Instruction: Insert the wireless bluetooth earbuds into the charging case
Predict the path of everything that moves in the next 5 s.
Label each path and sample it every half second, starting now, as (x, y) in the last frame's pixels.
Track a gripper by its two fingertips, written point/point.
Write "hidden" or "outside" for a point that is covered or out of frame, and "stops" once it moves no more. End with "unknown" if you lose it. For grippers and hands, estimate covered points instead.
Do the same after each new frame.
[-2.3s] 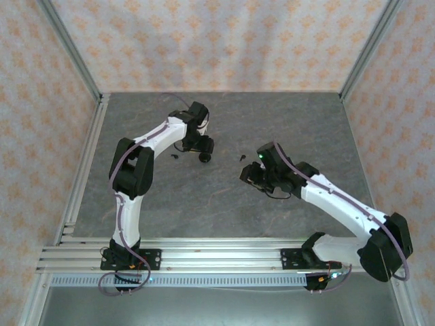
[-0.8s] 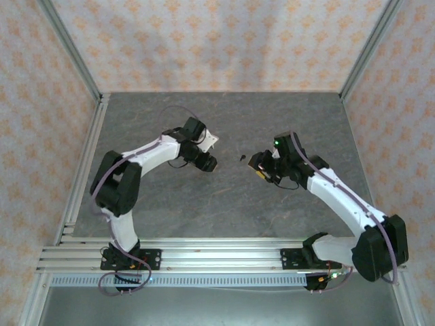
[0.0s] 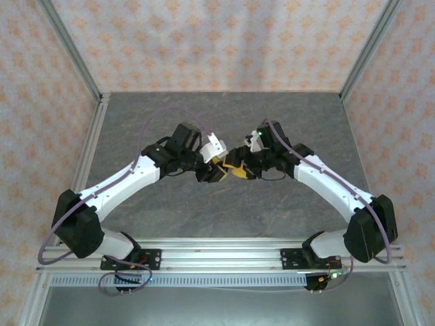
black round charging case: (220, 167) (222, 167) (223, 163) (231, 141) (230, 124) (228, 119) (228, 119) (225, 125) (218, 136) (210, 149) (196, 157)
robot's left gripper: (221, 165)/(225, 173) (222, 167)/(227, 176) (219, 163)/(226, 175) (206, 132)/(218, 139) (212, 117)/(218, 119) (223, 120)/(227, 122) (226, 121)/(227, 122) (224, 128)/(225, 129) (217, 142)/(218, 144) (207, 152)/(208, 154) (192, 159)/(194, 162)
robot's right gripper: (224, 164)/(233, 171) (222, 168)/(228, 172) (222, 165)/(225, 167) (235, 142)/(237, 143) (232, 121)/(232, 122) (230, 120)/(231, 120) (232, 119)/(232, 119) (230, 124)/(231, 125) (228, 130)/(231, 132) (228, 130)/(232, 133) (211, 137)/(217, 139)

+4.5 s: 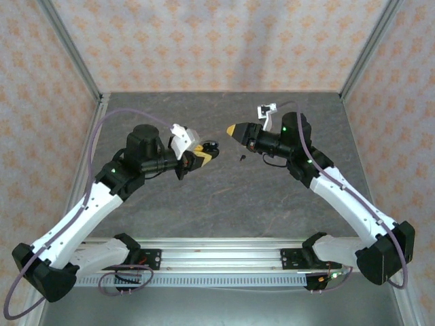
black round charging case: (210, 149) (196, 157) (192, 160) (188, 163) (188, 162) (188, 162) (186, 163) stops
robot's left gripper: (207, 152)/(208, 154) (192, 159)/(194, 162) (186, 160)/(188, 162) (184, 166)/(186, 168) (184, 165)/(186, 168) (184, 165)/(186, 168) (183, 167)/(185, 169) (186, 170)/(188, 173) stops
robot's right gripper: (228, 130)/(232, 133) (211, 137)/(216, 139) (174, 150)/(181, 151) (175, 159)/(184, 158) (172, 157)/(180, 156) (177, 156)/(178, 156) (198, 174)/(198, 173) (215, 188)/(224, 185) (208, 184)/(217, 187) (205, 187)/(213, 191) (207, 180)/(213, 182)

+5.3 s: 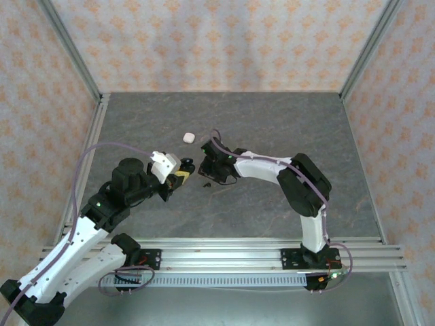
black round charging case: (186, 166) (188, 168) (187, 169) (186, 170) (186, 170) (185, 170) (185, 170) (185, 170) (187, 170) (189, 168) (198, 160)
robot's left gripper: (184, 170)/(186, 172) (185, 172)/(187, 174) (184, 172)/(186, 175) (183, 173)/(185, 175) (182, 173)/(184, 175) (182, 174)/(184, 176) (182, 174)/(183, 176) (182, 174)/(183, 176) (181, 175)/(182, 178) (186, 172)/(188, 174) (195, 164)/(197, 166)
robot's right gripper: (202, 172)/(209, 175) (203, 186)/(211, 190) (202, 184)/(210, 189) (205, 177)/(210, 179) (203, 176)/(209, 177) (201, 179)/(208, 180) (204, 180)/(212, 181) (205, 182)/(211, 182) (209, 181)/(212, 181) (217, 164)/(219, 164) (217, 140)/(218, 141)

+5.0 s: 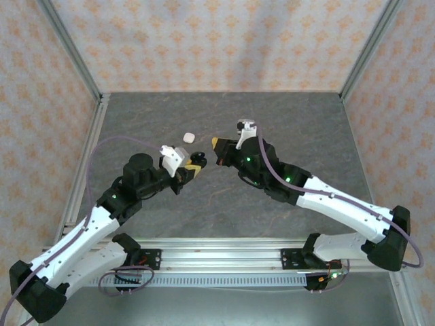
black round charging case: (198, 160) (198, 152) (198, 149) (199, 149) (200, 149) (201, 150) (201, 149) (202, 149) (203, 150) (203, 151) (202, 155)
robot's left gripper: (195, 163)/(197, 165) (197, 156)/(199, 158) (198, 152)/(200, 155) (198, 152)/(200, 154) (198, 152)/(200, 154) (199, 153)/(201, 155) (199, 153)/(201, 155) (200, 152)/(201, 154) (202, 153)/(204, 155) (202, 154)/(204, 156) (200, 158)/(202, 160)
robot's right gripper: (217, 140)/(218, 140) (205, 141)/(206, 141) (202, 144)/(203, 144) (204, 142)/(205, 142) (204, 146)/(204, 146) (204, 149)/(208, 148) (204, 148)/(213, 146) (209, 136)/(219, 138) (208, 151)/(217, 154) (206, 152)/(214, 154) (205, 153)/(211, 154)

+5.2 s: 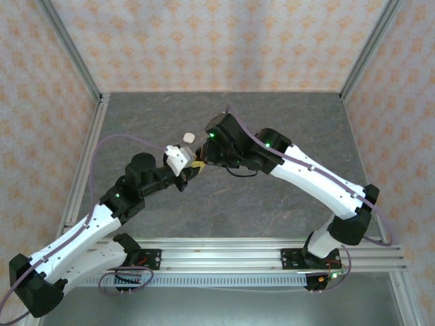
black round charging case: (202, 156) (204, 159) (205, 163) (206, 164) (206, 163) (206, 162) stops
robot's left gripper: (200, 158)/(202, 161) (201, 159)/(202, 161) (205, 166)/(206, 168) (206, 168)/(207, 171) (206, 167)/(207, 169) (206, 165)/(207, 168) (206, 165)/(207, 167) (204, 163)/(206, 166) stops
robot's right gripper: (206, 153)/(210, 154) (206, 154)/(208, 155) (208, 161)/(210, 160) (202, 164)/(209, 162) (200, 161)/(210, 159) (201, 156)/(214, 155) (207, 150)/(220, 151) (203, 155)/(213, 155) (203, 156)/(210, 156) (200, 159)/(207, 159) (215, 144)/(223, 144)

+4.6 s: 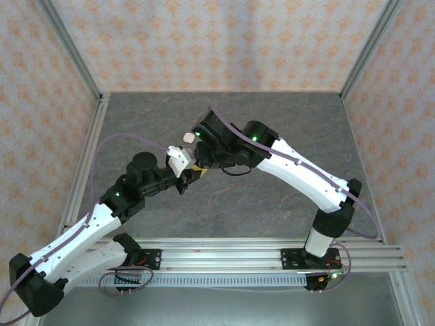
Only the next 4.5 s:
black round charging case: (203, 161) (205, 160) (206, 162) (208, 165) (211, 167) (213, 167) (214, 166) (214, 164) (216, 156) (216, 149)
first black earbud: hidden (203, 160) (204, 163) (206, 165) (209, 167) (211, 167) (212, 166) (212, 164) (214, 156) (214, 150)
robot's left gripper: (203, 163)/(205, 165) (202, 163)/(204, 166) (203, 167)/(204, 169) (205, 168)/(207, 170) (208, 170)/(210, 172) (210, 170)/(211, 172) (210, 169)/(211, 171) (211, 167)/(213, 169) (214, 161)/(215, 163) (215, 152)/(216, 154)
robot's right gripper: (200, 158)/(207, 158) (229, 140)/(238, 140) (246, 157)/(252, 159) (237, 158)/(245, 161) (238, 155)/(246, 157) (241, 157)/(249, 158) (243, 157)/(247, 158) (247, 154)/(249, 154) (241, 131)/(242, 131) (227, 134)/(229, 134)

